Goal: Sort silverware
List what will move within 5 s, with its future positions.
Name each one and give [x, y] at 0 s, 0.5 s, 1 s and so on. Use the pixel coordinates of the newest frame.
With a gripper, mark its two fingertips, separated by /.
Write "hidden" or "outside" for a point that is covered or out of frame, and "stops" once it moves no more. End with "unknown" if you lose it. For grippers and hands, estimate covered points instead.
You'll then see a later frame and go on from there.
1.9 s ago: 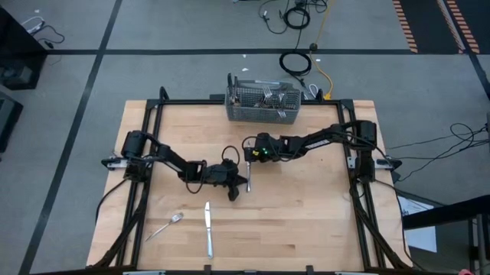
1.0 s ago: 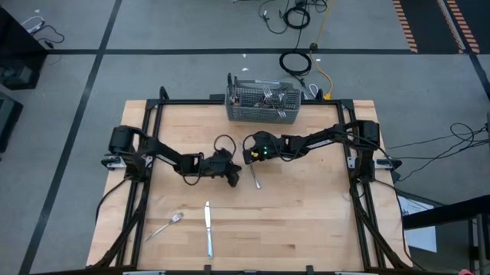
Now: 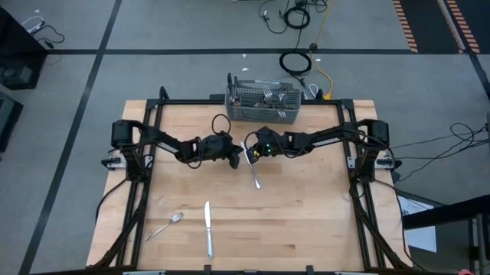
robot's left gripper: [243, 147]/[244, 149] [245, 155]/[245, 155] [244, 158]/[244, 158] [244, 158]/[244, 158] [245, 157]/[245, 157] [246, 156]/[246, 156] [246, 150]/[246, 150] stops
robot's right gripper: [249, 148]/[249, 147] [250, 149]/[250, 149] [250, 163]/[254, 160] [249, 171]/[255, 167] [250, 178]/[256, 173] [257, 177]/[258, 176] [258, 175]/[258, 175] [257, 174]/[257, 174] [256, 173]/[257, 173] [256, 174]/[261, 169] [257, 178]/[263, 173]

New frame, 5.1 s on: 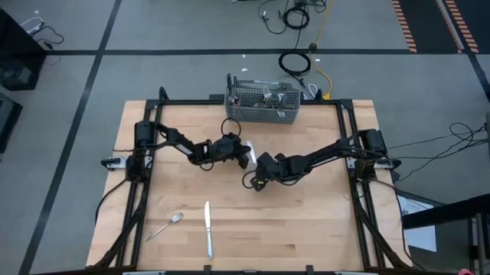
robot's left gripper: [248, 151]/[248, 151] [252, 149]/[252, 149] [246, 139]/[246, 140] [247, 134]/[247, 135] [249, 141]/[249, 141] [246, 141]/[246, 141] [245, 141]/[245, 141] [244, 142]/[244, 142] [244, 142]/[244, 142] [244, 141]/[244, 141] [241, 145]/[242, 146]
robot's right gripper: [259, 178]/[264, 174] [265, 175]/[265, 175] [270, 169]/[271, 169] [271, 168]/[271, 168] [280, 176]/[280, 176] [286, 178]/[286, 178] [286, 179]/[286, 179] [286, 180]/[286, 180] [279, 176]/[279, 176] [279, 183]/[279, 183] [282, 184]/[282, 184]

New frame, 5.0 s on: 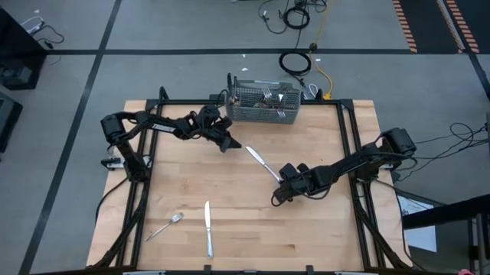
robot's left gripper: [241, 145]/[242, 146] [242, 148]/[247, 151] [246, 145]/[251, 147] [246, 145]/[251, 147] [246, 144]/[251, 146] [247, 148]/[252, 151] [244, 150]/[249, 154] [245, 152]/[250, 156] [246, 159]/[247, 160] [244, 153]/[245, 154] [234, 157]/[238, 161]

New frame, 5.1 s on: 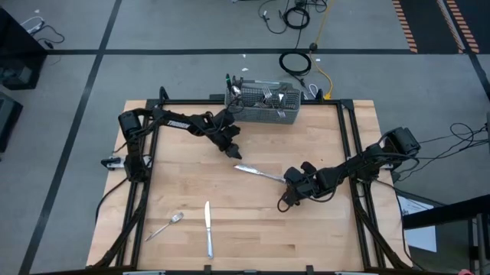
silver table knife: [259, 173] [259, 173] [259, 174] [258, 180] [255, 185] [253, 186] [253, 186] [253, 186] [254, 183] [255, 177] [256, 173]
robot's left gripper: [234, 157]/[238, 161] [230, 168]/[234, 171] [233, 170]/[236, 173] [236, 174]/[237, 175] [229, 169]/[231, 171] [225, 162]/[229, 165] [222, 160]/[225, 165] [220, 164]/[224, 170] [219, 163]/[223, 169] [219, 155]/[224, 161] [229, 152]/[234, 157]
robot's right gripper: [286, 182]/[286, 182] [286, 183]/[286, 183] [286, 183]/[286, 183] [286, 182]/[286, 182] [285, 182]/[285, 182] [277, 184]/[277, 184] [259, 189]/[259, 189] [248, 192]/[248, 192] [247, 183]/[247, 183] [246, 174]/[246, 174] [267, 188]/[267, 188]

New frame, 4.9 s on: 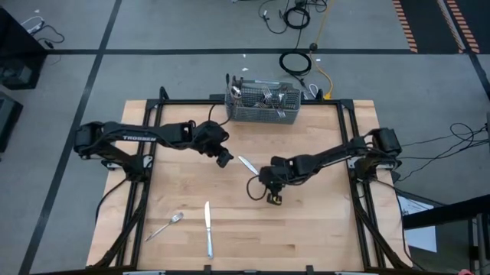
robot's left gripper: [228, 151]/[233, 157] [233, 154]/[238, 159] [235, 151]/[240, 156] [235, 150]/[239, 156] [234, 155]/[240, 158] [238, 156]/[244, 158] [240, 161]/[245, 164] [241, 164]/[241, 164] [242, 163]/[242, 163] stops
robot's right gripper: [265, 185]/[265, 185] [274, 193]/[274, 193] [275, 191]/[275, 191] [274, 192]/[274, 192] [278, 192]/[278, 192] [278, 192]/[278, 192] [278, 193]/[278, 193] [278, 194]/[278, 194] [276, 192]/[276, 192] [270, 174]/[270, 171] [266, 183]/[268, 175]

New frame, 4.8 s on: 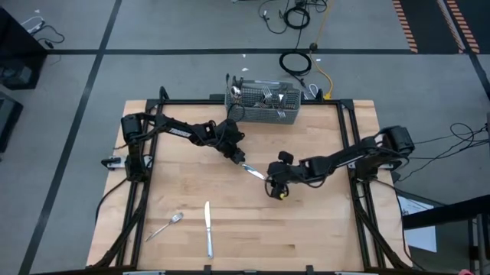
silver table knife: [264, 178] [264, 177] [265, 175] [265, 169] [265, 165] [265, 165] [265, 164] [265, 163] [265, 161] [267, 161] [269, 160]
robot's left gripper: [243, 160]/[243, 160] [243, 160]/[243, 160] [241, 151]/[242, 152] [238, 148]/[242, 150] [236, 151]/[239, 152] [236, 152]/[240, 154] [236, 152]/[240, 154] [236, 150]/[240, 152] stops
robot's right gripper: [265, 179]/[267, 172] [269, 182]/[271, 178] [271, 177]/[271, 177] [270, 167]/[270, 167] [269, 165]/[270, 164] [287, 166]/[287, 164] [286, 170]/[289, 161] [285, 171]/[288, 163] [283, 170]/[284, 169] [283, 169]/[283, 169] [284, 163]/[284, 162]

